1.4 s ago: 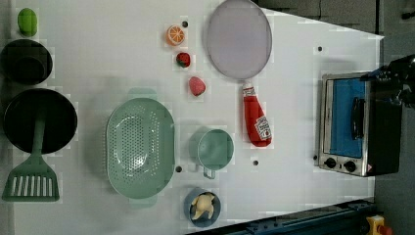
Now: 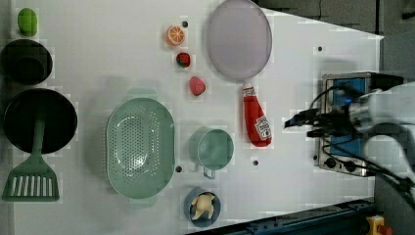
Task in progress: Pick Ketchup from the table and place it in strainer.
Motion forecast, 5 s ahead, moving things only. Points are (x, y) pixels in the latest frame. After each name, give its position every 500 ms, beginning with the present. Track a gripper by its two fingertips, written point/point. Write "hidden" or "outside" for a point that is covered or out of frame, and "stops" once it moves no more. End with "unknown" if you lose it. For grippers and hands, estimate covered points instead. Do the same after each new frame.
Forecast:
red ketchup bottle: (256, 118) (256, 118) (256, 118) (256, 119) (258, 116) (262, 110) (267, 105) (230, 118) (181, 138) (142, 152) (139, 153)
black robot gripper: (285, 125)/(307, 134) (270, 126)/(291, 131) (255, 126)/(274, 128) (248, 128)/(265, 127) (248, 127)/(266, 127) (250, 123)/(271, 126) (251, 120)/(276, 126) (215, 134)/(240, 139) (167, 154)/(190, 155) (135, 164)/(157, 165) (163, 147)/(184, 154)

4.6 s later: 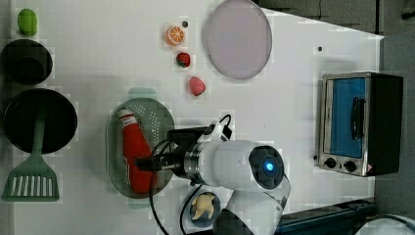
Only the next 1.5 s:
black robot gripper: (135, 162)/(156, 164) (177, 140)/(198, 149) (278, 109)/(308, 127) (352, 96)/(367, 123)

